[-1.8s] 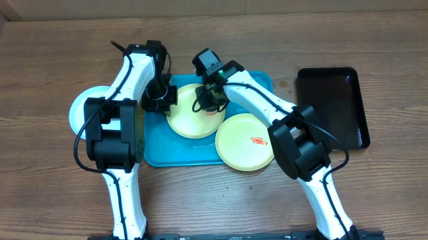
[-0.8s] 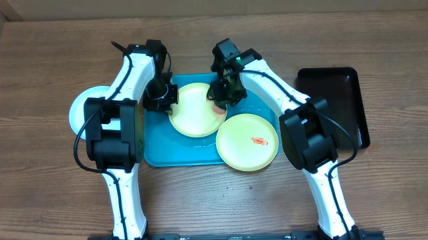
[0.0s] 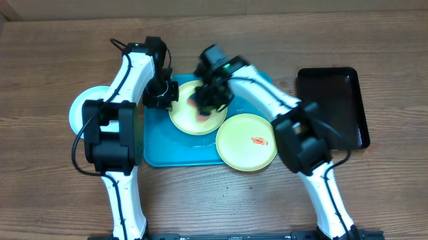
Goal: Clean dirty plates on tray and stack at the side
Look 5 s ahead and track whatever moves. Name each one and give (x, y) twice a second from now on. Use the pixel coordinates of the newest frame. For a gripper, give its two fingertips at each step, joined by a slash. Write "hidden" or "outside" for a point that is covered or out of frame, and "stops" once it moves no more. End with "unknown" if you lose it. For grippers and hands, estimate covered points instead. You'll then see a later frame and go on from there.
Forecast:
yellow plate: (198, 107) (177, 89) (167, 79) (163, 71) (163, 70) (165, 87) (134, 94) (112, 108) (102, 117) (98, 115) (99, 113)
pink and green sponge: (199, 109) (252, 47) (262, 51) (267, 53) (267, 53) (268, 54) stops
robot's left gripper: (170, 108)/(170, 108) (146, 88)/(146, 88) (141, 88)/(142, 88) (145, 74)/(145, 74) (144, 73)/(144, 73) (140, 90)/(140, 90) (96, 96)/(96, 96) (86, 131)/(87, 131) (78, 137)/(78, 137) (76, 142)/(87, 130) (146, 107)/(160, 101)
robot's right gripper: (204, 107)/(204, 107) (254, 53)/(254, 53) (267, 57)/(267, 57) (268, 58)/(268, 58) (268, 58)/(268, 58) (268, 59)/(268, 59) stops

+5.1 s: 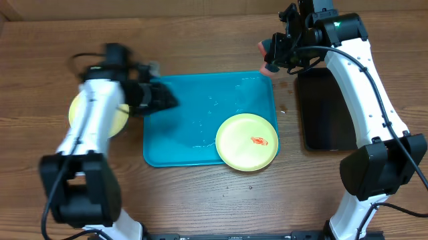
yellow plate: (246, 142) (246, 142) (249, 142) (229, 125) (218, 120) (218, 121) (218, 121) (216, 119) (215, 120) (214, 119) (212, 117)
pink and green sponge: (268, 57) (270, 59) (270, 61) (259, 65) (246, 74) (238, 83) (233, 107) (231, 117) (220, 120) (226, 114) (212, 116)
robot's left gripper: (169, 109)/(184, 105) (208, 139)/(222, 138) (219, 149)/(226, 148) (206, 130)/(206, 130) (181, 122)/(190, 122) (191, 129)/(191, 129) (190, 127)/(190, 127) (189, 126)/(189, 126) (189, 125)/(189, 125) (187, 125)/(187, 125) (184, 123)/(185, 123)
robot's right gripper: (267, 62)/(268, 62) (269, 64)/(269, 64) (269, 66)/(269, 66) (264, 68)/(264, 68) (236, 83)/(236, 83) (238, 86)/(238, 86) (229, 111)/(229, 111) (237, 117)/(237, 117) (218, 119)/(218, 119) (227, 117)/(227, 117) (213, 114)/(213, 114)

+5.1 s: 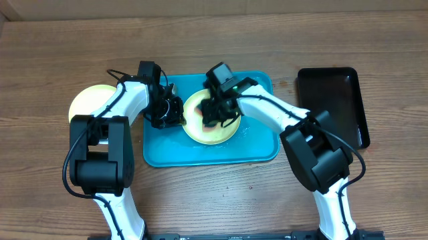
yellow plate: (211, 117) (211, 116) (208, 112) (196, 104) (179, 101) (171, 79) (160, 72) (131, 87) (101, 102) (92, 108) (97, 109)
pink and green sponge: (208, 117) (230, 117) (219, 110) (219, 108) (250, 52) (268, 52) (268, 54) stops
robot's left gripper: (184, 123)/(184, 123) (184, 122)/(184, 122) (183, 121)/(183, 121) (170, 103)/(170, 103) (151, 101)/(151, 101) (141, 80)/(141, 80) (145, 68)/(145, 68) (138, 82)/(138, 81) (87, 115)/(87, 115) (69, 136)/(69, 136) (79, 134)/(80, 132)
robot's right gripper: (207, 121)/(207, 121) (232, 119)/(233, 119) (211, 116)/(212, 116) (218, 112)/(218, 112) (256, 58)/(256, 58) (267, 58)/(268, 58) (270, 61)/(270, 61) stops

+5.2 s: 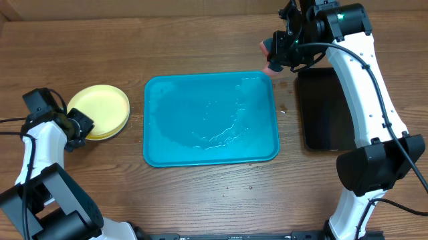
pink and green sponge: (270, 56) (275, 59) (303, 69) (332, 93) (325, 111) stops
robot's left gripper: (83, 135)/(89, 126) (77, 136)/(88, 124) (86, 102)/(108, 92) (115, 83)/(148, 78) stops
robot's right gripper: (270, 62)/(271, 62) (271, 63)/(271, 63) (317, 70)/(317, 70) (332, 102)/(334, 102) (323, 110)/(338, 109) (322, 55)/(365, 51) (349, 84)/(403, 78) (378, 91)/outside (321, 117)/(365, 109) (308, 135)/(346, 127) (303, 139)/(339, 132)

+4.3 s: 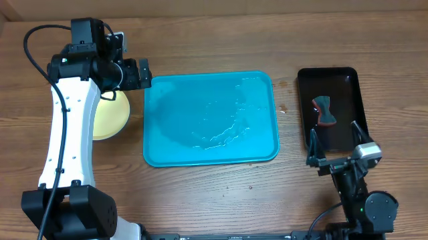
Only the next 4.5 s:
robot's left gripper: (117, 82)/(150, 76) (117, 82)/(150, 76) (117, 82)/(150, 76) (114, 83)/(148, 77) (91, 75)/(133, 75) (111, 129)/(150, 131) (117, 139)/(154, 142) stops
robot's right gripper: (311, 131)/(350, 123) (303, 139)/(339, 132) stops

